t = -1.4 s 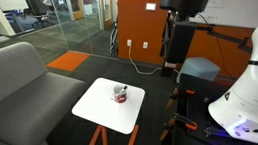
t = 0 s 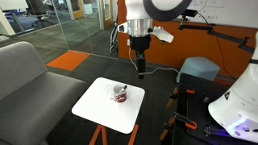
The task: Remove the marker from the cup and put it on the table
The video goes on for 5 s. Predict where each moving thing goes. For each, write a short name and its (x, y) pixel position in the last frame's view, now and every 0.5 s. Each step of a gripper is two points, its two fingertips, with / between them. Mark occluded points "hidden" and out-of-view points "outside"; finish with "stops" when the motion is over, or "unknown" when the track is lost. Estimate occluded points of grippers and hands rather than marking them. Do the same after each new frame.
white marker with black cap: (122, 91) (122, 91) (122, 91) (122, 91) (122, 91) (122, 91) (122, 91) (122, 91) (122, 91) (121, 89) (117, 85)
gripper: (139, 68)/(140, 78) (130, 76)/(131, 85) (128, 76)/(130, 85) (126, 79)/(128, 88) (122, 84)/(123, 88) (119, 88)/(119, 89) (118, 88)/(119, 91) (121, 89)/(122, 93) (123, 90)/(123, 91) (124, 83)/(124, 85) (118, 72)/(118, 74)

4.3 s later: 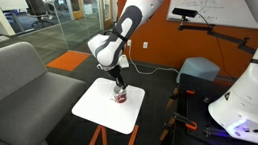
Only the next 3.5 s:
white marker with black cap: (122, 91) (118, 86) (115, 82) (111, 83) stops
gripper: (124, 87)/(124, 89) (121, 74)/(121, 76) (116, 78)/(116, 79) (113, 81)/(113, 83) (114, 84)/(114, 85) (114, 85)/(113, 86) (111, 83)/(110, 87) (109, 75)/(107, 83)

